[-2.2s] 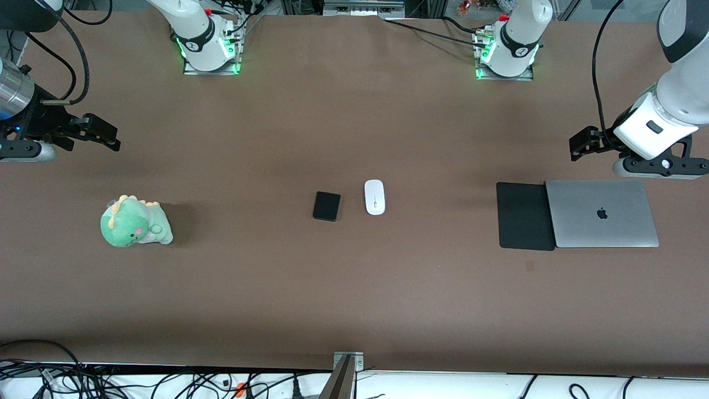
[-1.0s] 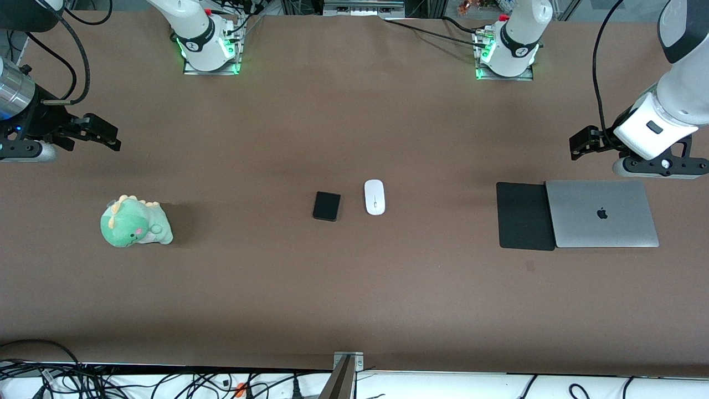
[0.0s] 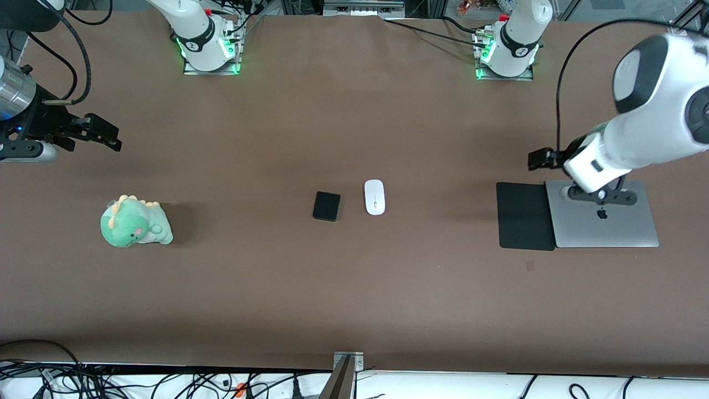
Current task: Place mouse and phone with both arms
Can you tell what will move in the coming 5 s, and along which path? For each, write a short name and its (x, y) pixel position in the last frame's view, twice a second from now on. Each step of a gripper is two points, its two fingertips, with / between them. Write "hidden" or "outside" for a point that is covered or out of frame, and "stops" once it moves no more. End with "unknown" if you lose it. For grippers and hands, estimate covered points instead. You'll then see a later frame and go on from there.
white computer mouse: (374, 197) (374, 197) (374, 197) (374, 197) (374, 197) (374, 197) (378, 197) (385, 196) hidden (552, 213) (537, 214)
robot's left gripper: (530, 167)/(568, 171) (458, 192)/(493, 196) (393, 199)/(425, 201) (369, 200)/(399, 200) (361, 198)/(390, 198) (359, 200)/(387, 200) (367, 196)/(385, 196) (400, 202)/(420, 201) (488, 213)/(510, 213) (555, 219)/(577, 221) (526, 216)/(545, 218)

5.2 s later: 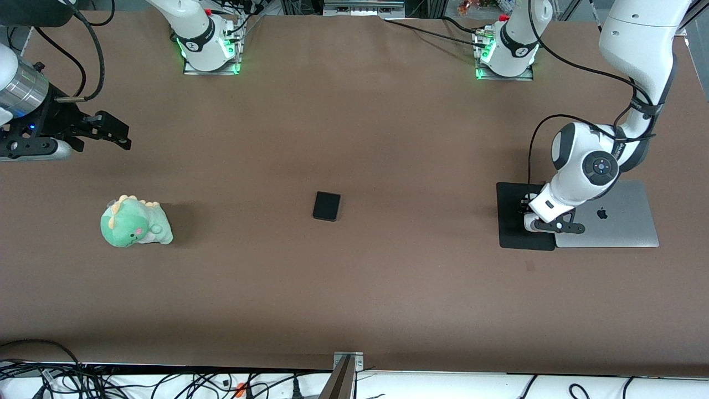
black folded phone: (327, 206) (327, 206) (327, 206) (327, 206) (327, 206) (327, 206) (327, 206) (327, 206) (322, 207) (315, 209) (308, 210)
robot's left gripper: (523, 214)/(542, 216) (514, 211)/(540, 213) (532, 211)/(565, 213) (576, 199)/(617, 202) (601, 189)/(647, 192) (606, 179)/(652, 179) (605, 170)/(649, 169) (603, 170)/(647, 169) stops
robot's right gripper: (84, 147)/(127, 146) (84, 147)/(127, 146) (84, 147)/(127, 146) (124, 159)/(166, 154) (223, 186)/(259, 186) (291, 201)/(321, 206) (308, 202)/(336, 206) (315, 199)/(343, 202) (313, 201)/(340, 203) (312, 201)/(339, 203) (300, 209)/(323, 210)

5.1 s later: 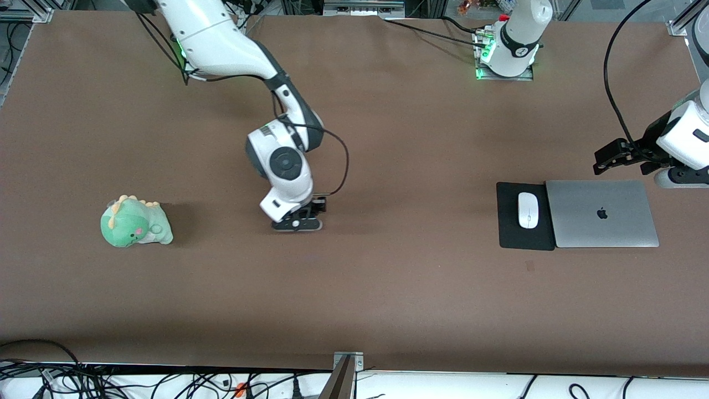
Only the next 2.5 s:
black folded phone: (307, 211) (259, 217) (213, 223) stops
robot's right gripper: (288, 212)/(312, 212) (206, 224)/(231, 220) (201, 221)/(225, 217) (194, 223)/(219, 218) (189, 221)/(221, 217) (151, 174)/(189, 171)

